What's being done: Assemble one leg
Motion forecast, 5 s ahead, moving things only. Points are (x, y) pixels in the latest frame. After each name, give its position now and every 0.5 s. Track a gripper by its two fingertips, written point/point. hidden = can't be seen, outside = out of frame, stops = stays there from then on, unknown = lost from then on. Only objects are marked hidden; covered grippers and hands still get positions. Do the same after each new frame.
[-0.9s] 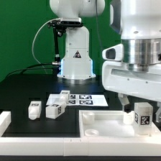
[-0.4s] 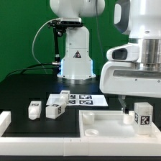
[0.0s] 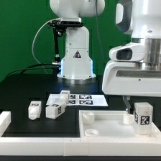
gripper: (134, 114)/(160, 115) (142, 114)/(154, 116) (149, 115)/(155, 119) (143, 113)/(160, 119) (136, 112)/outside (134, 113)/outside (140, 113)/(153, 116) (144, 113)/(150, 117) (140, 113)/(153, 118) (132, 112)/(160, 118) (130, 114)/(160, 116)

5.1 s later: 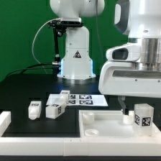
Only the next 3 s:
gripper: (129, 114)/(160, 116) (138, 115)/(151, 116) (140, 114)/(150, 117) (144, 114)/(147, 118) (144, 113)/(146, 119) (142, 107)/(156, 115) (142, 106)/(157, 114)

